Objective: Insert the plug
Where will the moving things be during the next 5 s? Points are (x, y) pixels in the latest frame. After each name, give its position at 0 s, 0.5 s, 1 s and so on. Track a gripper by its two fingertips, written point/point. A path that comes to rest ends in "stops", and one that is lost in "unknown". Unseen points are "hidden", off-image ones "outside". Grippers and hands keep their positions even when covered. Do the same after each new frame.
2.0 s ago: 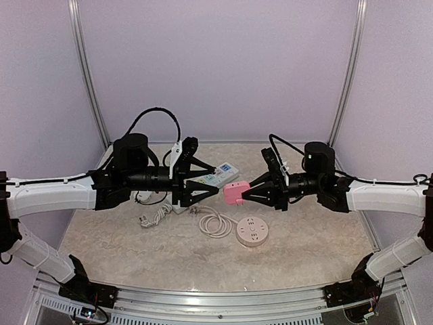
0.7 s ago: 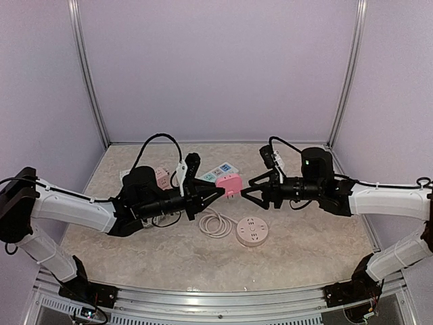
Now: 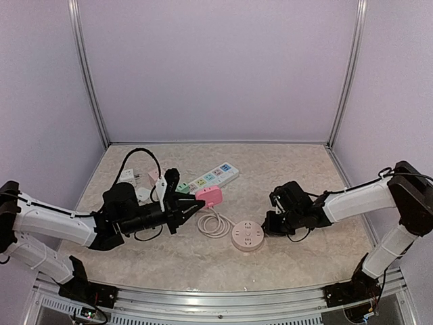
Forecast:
flat pink plug adapter: (208, 196) (214, 209) (234, 228) (244, 231) (241, 234) (237, 236) (236, 239) (235, 240) (235, 241) stops
round pink power socket: (248, 236) (239, 243) (235, 246) stops
robot's left gripper: (201, 198)/(203, 201) (199, 207)/(200, 211) (229, 231)/(228, 234) (237, 229)/(237, 233) (234, 233)/(234, 237) (230, 235)/(230, 239) (229, 239)/(228, 243) (228, 239)/(228, 243) (228, 240)/(228, 243) (228, 241)/(228, 245) (230, 243)/(229, 247)
robot's right gripper: (261, 229)/(265, 229) (247, 227)/(257, 225) (256, 239)/(259, 218) (254, 247)/(255, 226) (247, 241)/(247, 231) (241, 239)/(241, 235) (239, 243)/(240, 240) (238, 244)/(239, 241) (238, 244)/(239, 241) (238, 246)/(239, 243) (239, 249)/(240, 245)

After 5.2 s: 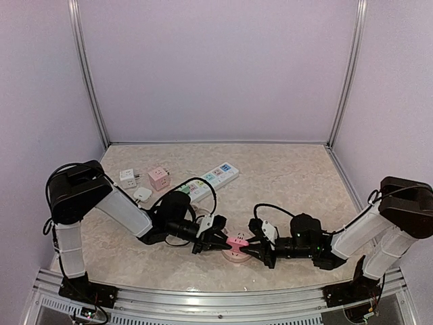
flat pink plug adapter: (237, 244) (237, 246) (237, 246) (237, 246) (237, 246) (238, 246) (242, 241) (244, 238) stops
round pink power socket: (237, 246) (238, 246) (238, 246) (238, 246) (238, 246) (240, 247) (248, 246) stops
robot's left gripper: (231, 244)/(231, 247) (237, 242)/(231, 270) (221, 216)/(218, 252) (132, 161)/(147, 188) (82, 184)/(104, 204) (96, 192)/(115, 211) (136, 189)/(150, 209) (162, 188)/(174, 208) (172, 189)/(180, 210) (180, 184)/(190, 202) (181, 191)/(186, 204)
robot's right gripper: (240, 249)/(241, 246) (239, 260)/(244, 246) (244, 227)/(261, 202) (217, 183)/(238, 172) (205, 224)/(221, 211) (220, 227)/(229, 221) (254, 218)/(263, 214) (267, 215)/(282, 207) (262, 202)/(282, 194) (250, 198)/(271, 190) (252, 201)/(272, 192)

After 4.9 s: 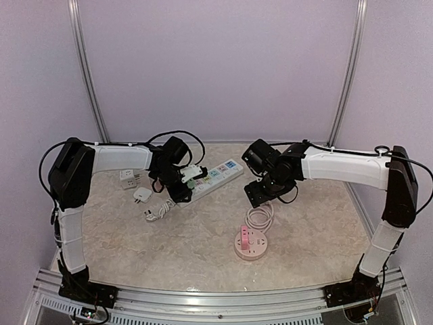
long white power strip: (206, 183) (199, 205) (187, 221) stops
small green adapter: (188, 184) (172, 204) (158, 217) stops
white cube adapter: (128, 179) (128, 179) hidden (128, 179) (128, 179) (128, 179) (131, 179) (142, 162) (156, 176) (163, 191) (163, 194)
robot's left gripper: (182, 189)/(188, 202) (165, 210)/(166, 224) (136, 214)/(134, 238) (112, 141)/(122, 160) (120, 161)/(129, 176) (125, 174)/(130, 188) (128, 177)/(132, 185) (129, 142)/(137, 150) (159, 176)/(161, 191) (162, 183)/(163, 198) (163, 185)/(162, 201)
robot's right gripper: (252, 200)/(272, 191) (252, 201)/(272, 191) (243, 199)/(265, 188) (244, 198)/(267, 187) (244, 200)/(266, 187) (243, 202)/(265, 189) (243, 202)/(265, 189) (211, 213)/(225, 181) (182, 213)/(173, 175) (170, 205)/(155, 173) (168, 201)/(157, 183)

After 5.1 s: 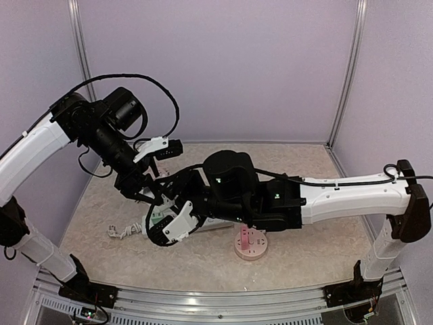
white cube adapter: (162, 194) (160, 173) (158, 128) (155, 129) (155, 129) (157, 132) (153, 146) (152, 151) (155, 138) (155, 133) (153, 143)
robot's left gripper: (161, 187)/(161, 202) (140, 127)/(143, 159) (145, 112)/(149, 133) (144, 121)/(147, 130) (148, 124)/(151, 131) (152, 126)/(154, 133) (142, 130)/(146, 143) (147, 146)/(149, 164) (144, 128)/(157, 136) stops
robot's right gripper: (167, 200)/(158, 185) (165, 182)/(171, 160) (145, 146)/(168, 133) (144, 140)/(168, 128) (146, 139)/(170, 127) (149, 142)/(173, 130) (173, 152)/(206, 118) (194, 177)/(214, 144) (166, 157)/(195, 133) (146, 144)/(175, 120) (151, 155)/(177, 128)

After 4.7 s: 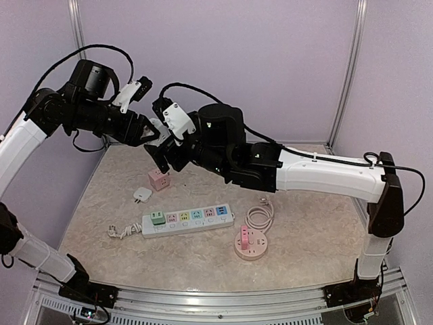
white cube adapter: (155, 133) (151, 151) (157, 152) (160, 152) (170, 148) (173, 130) (173, 124) (170, 142) (175, 180) (183, 202) (183, 205)
robot's left gripper: (144, 129)/(158, 135) (148, 135)/(156, 148) (157, 137)/(151, 162) (162, 142)/(155, 166) (149, 125)/(150, 158) (155, 112)/(168, 131) (169, 119)/(177, 130) (168, 131)/(176, 142) (177, 178)/(179, 191) (182, 198)/(183, 210) (183, 198)/(184, 209)
robot's right gripper: (147, 147)/(175, 122) (157, 174)/(175, 140) (164, 183)/(176, 149) (160, 169)/(167, 150) (164, 163)/(176, 148) (167, 134)/(187, 127) (161, 136)/(181, 128) (158, 149)/(190, 132) (199, 174)/(221, 156) (202, 183)/(222, 167) (203, 186)/(223, 170)

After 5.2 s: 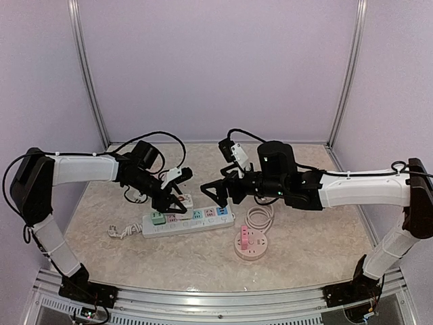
long white power strip: (187, 221) (189, 221) (191, 220) (191, 220) (192, 219) (195, 218) stops
small green adapter: (158, 217) (159, 217) (161, 217) (161, 217) (162, 216) (166, 214) stops
white cube adapter: (183, 206) (182, 206) (184, 205) (185, 205) (186, 205) (191, 207) stops
robot's left gripper: (183, 200)/(185, 211) (182, 200)/(184, 211) (184, 199)/(185, 210) (185, 199)/(186, 209) (187, 199)/(188, 209) (191, 203)/(191, 216) (189, 201)/(191, 222) (176, 152)/(182, 172) (148, 161)/(159, 174) (153, 172)/(160, 184) (157, 178)/(162, 186)
robot's right gripper: (202, 188)/(222, 172) (200, 192)/(219, 176) (199, 191)/(218, 176) (199, 191)/(217, 176) (198, 190)/(217, 175) (198, 190)/(216, 174) (198, 190)/(216, 175) (202, 179)/(221, 165) (207, 182)/(228, 168) (209, 182)/(230, 168) (211, 182)/(232, 167)

